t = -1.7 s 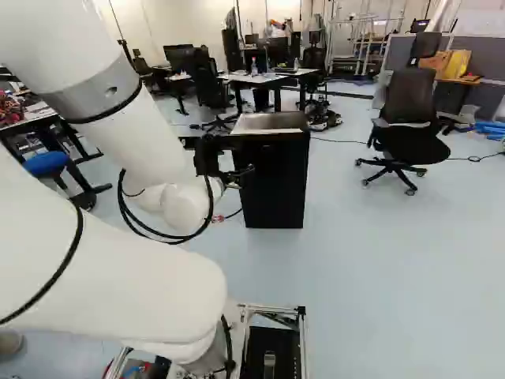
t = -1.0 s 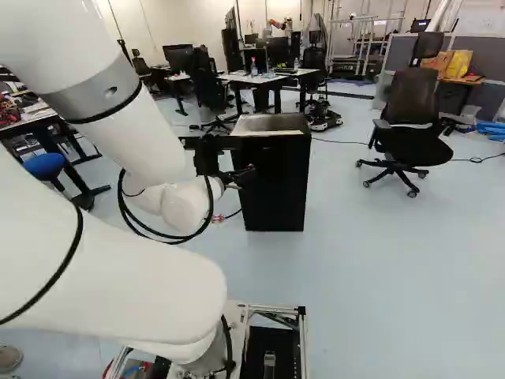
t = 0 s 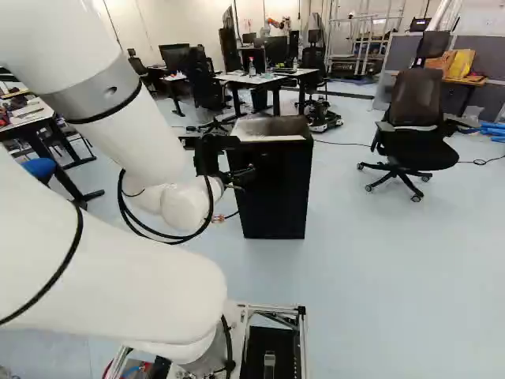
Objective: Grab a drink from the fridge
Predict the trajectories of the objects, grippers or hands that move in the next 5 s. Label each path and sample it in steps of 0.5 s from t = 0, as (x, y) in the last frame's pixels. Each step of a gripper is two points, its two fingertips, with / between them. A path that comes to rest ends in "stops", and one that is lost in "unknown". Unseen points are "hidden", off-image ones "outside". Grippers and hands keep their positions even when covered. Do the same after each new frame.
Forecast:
black mini fridge door: (272, 189) (275, 191) (278, 193) (280, 195) stops
black gripper with orange fingertips: (252, 167)/(220, 161) (252, 167)/(220, 161) (252, 167)/(220, 161) (252, 167)/(220, 161) (251, 165)/(218, 159) (248, 162)/(215, 154) (243, 156)/(211, 146) (240, 153)/(207, 143) (238, 153)/(206, 143) (236, 154)/(205, 143) (233, 160)/(205, 148)

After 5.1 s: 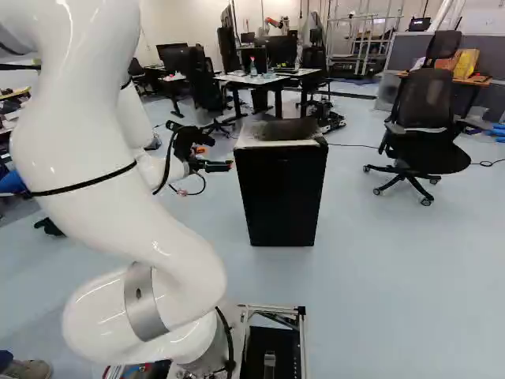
black gripper with orange fingertips: (233, 162)/(205, 149) (232, 165)/(207, 152) (235, 167)/(212, 153) (240, 168)/(220, 154) (242, 168)/(225, 153) (244, 167)/(228, 152) (245, 166)/(230, 151) (245, 166)/(230, 152) (246, 165)/(232, 152) (248, 164)/(234, 150) (249, 164)/(235, 149)

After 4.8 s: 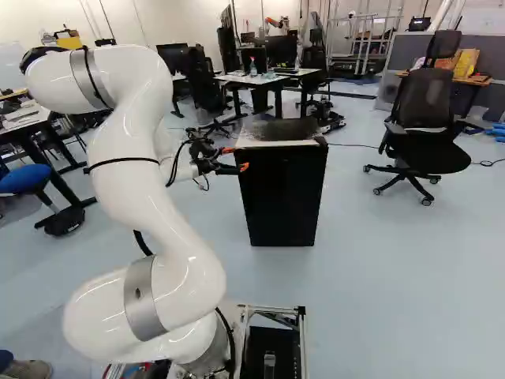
black gripper with orange fingertips: (249, 163)/(235, 149) (250, 164)/(236, 149) (252, 164)/(236, 148) (252, 169)/(238, 152) (252, 175)/(236, 159) (251, 183)/(235, 167) (249, 185)/(235, 169) (245, 186)/(233, 169) (244, 182)/(233, 164) (250, 181)/(239, 160) (257, 185)/(246, 162)

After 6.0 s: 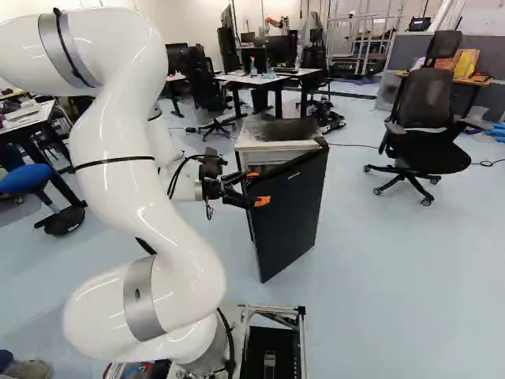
black mini fridge door: (286, 212) (294, 216) (301, 220) (308, 223) (317, 224) (327, 225) (337, 224) (346, 224) (352, 223) stops
black gripper with orange fingertips: (270, 199)/(259, 174) (279, 211)/(271, 184) (289, 223)/(284, 194) (299, 234)/(300, 202) (311, 239)/(320, 206) (323, 240)/(339, 208) (336, 239)/(357, 208) (350, 238)/(375, 208) (359, 236)/(384, 205) (364, 232)/(379, 200) (368, 228)/(371, 193)

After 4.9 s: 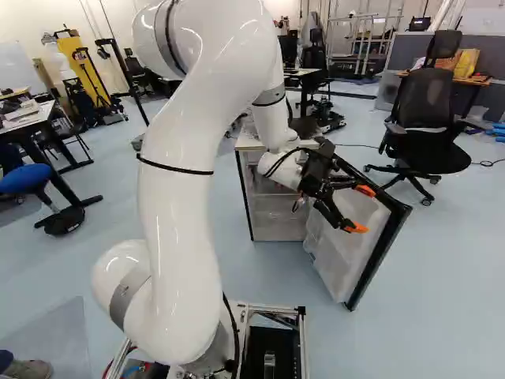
black gripper with orange fingertips: (368, 230)/(375, 195) (362, 220)/(354, 188) (346, 209)/(328, 184) (324, 200)/(298, 181) (310, 192)/(280, 178) (297, 187)/(267, 177) (294, 186)/(264, 178) (291, 188)/(263, 180) (290, 192)/(263, 185) (289, 196)/(264, 190) (288, 195)/(265, 189)

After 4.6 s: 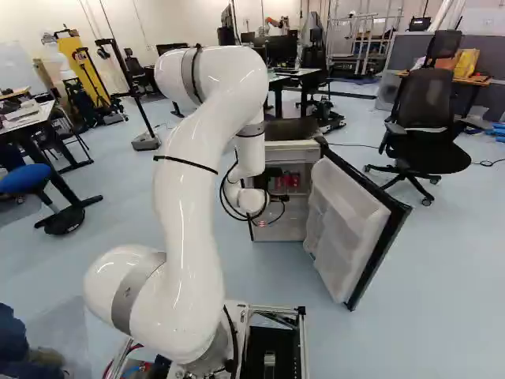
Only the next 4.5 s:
black gripper with orange fingertips: (289, 197)/(264, 190) (288, 195)/(265, 189) (288, 194)/(267, 188) (288, 192)/(268, 187) (289, 189)/(271, 184) (290, 187)/(272, 183) (290, 186)/(273, 182) stops

